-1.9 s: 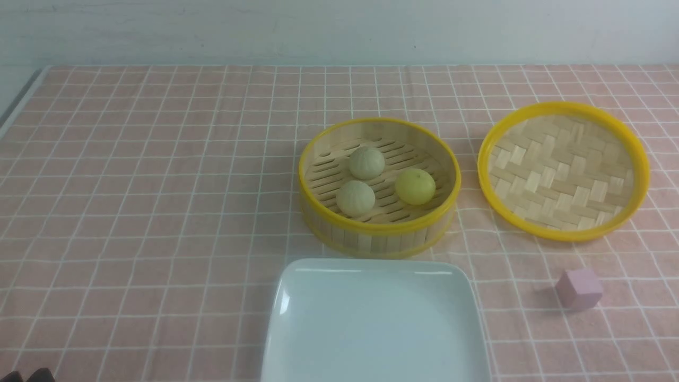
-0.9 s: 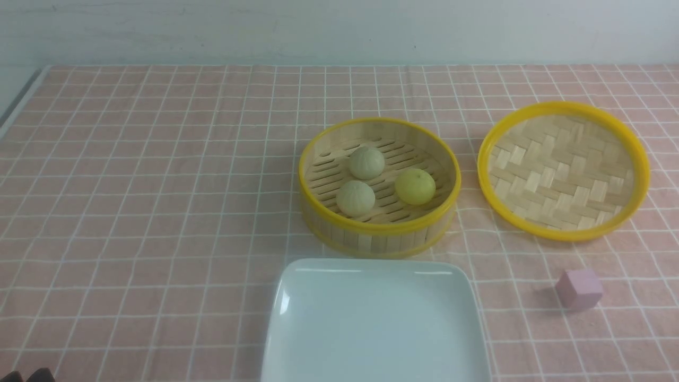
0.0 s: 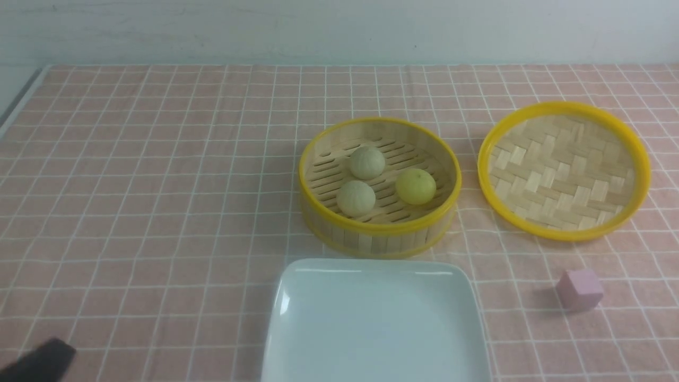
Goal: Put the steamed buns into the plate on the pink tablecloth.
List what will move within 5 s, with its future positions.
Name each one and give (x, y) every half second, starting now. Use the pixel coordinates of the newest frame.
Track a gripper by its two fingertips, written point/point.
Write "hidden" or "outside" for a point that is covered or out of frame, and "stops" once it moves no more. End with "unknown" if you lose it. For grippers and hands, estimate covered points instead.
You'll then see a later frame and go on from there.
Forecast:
yellow steamed bun: (415, 187) (415, 187) (415, 187) (415, 187) (420, 185) (434, 215) (443, 287) (427, 301) stops
robot's left gripper: (73, 378)/(78, 366) outside (136, 380)/(138, 380) (136, 373)/(140, 372) (135, 374)/(141, 372) (134, 379)/(141, 376) (132, 380)/(141, 377) (130, 376)/(140, 373) (213, 282)/(222, 277) (362, 219)/(385, 217) (354, 184)/(380, 190)
robot's right gripper: outside outside outside (417, 189)/(436, 177) (403, 194)/(422, 184) (464, 127)/(465, 126) (431, 287)/(436, 285) (420, 264)/(449, 251) outside outside outside

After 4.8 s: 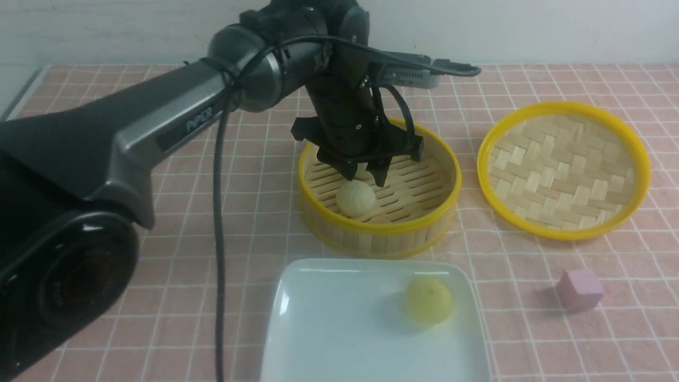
white steamed bun: (355, 198) (350, 179) (343, 143) (373, 293) (373, 311) stops
white steamed bun: (366, 162) hidden (366, 162) hidden hidden (366, 162) (360, 156) (332, 126) (304, 97) (310, 257) (312, 296)
robot's left gripper: (357, 176)/(385, 181) (359, 186)/(363, 187) (338, 116)/(341, 117) (372, 280)/(377, 282) (367, 274)/(392, 281) (365, 151)/(366, 151) (363, 162)/(391, 160) (357, 160)/(359, 160) (300, 93)/(303, 94) (296, 299)/(299, 299) (299, 295)/(329, 297)

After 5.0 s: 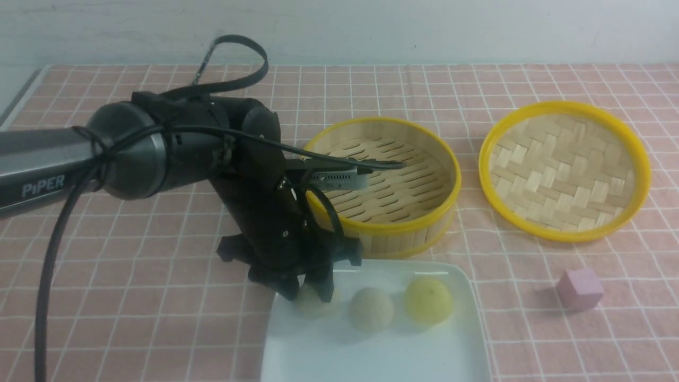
white steamed bun: (312, 296) (321, 319) stops
robot's left gripper: (299, 295)/(329, 297) (299, 270)/(336, 273) (297, 271)/(335, 274) (291, 269)/(328, 273) (297, 267)/(320, 270) (227, 211)/(245, 214) outside (46, 315)/(46, 315) (105, 306)/(105, 306) (93, 329)/(96, 329) (27, 373)/(31, 373)
robot's right gripper: outside outside (661, 333)/(662, 332) (660, 334)/(662, 332) (673, 364)/(677, 362) outside outside stops

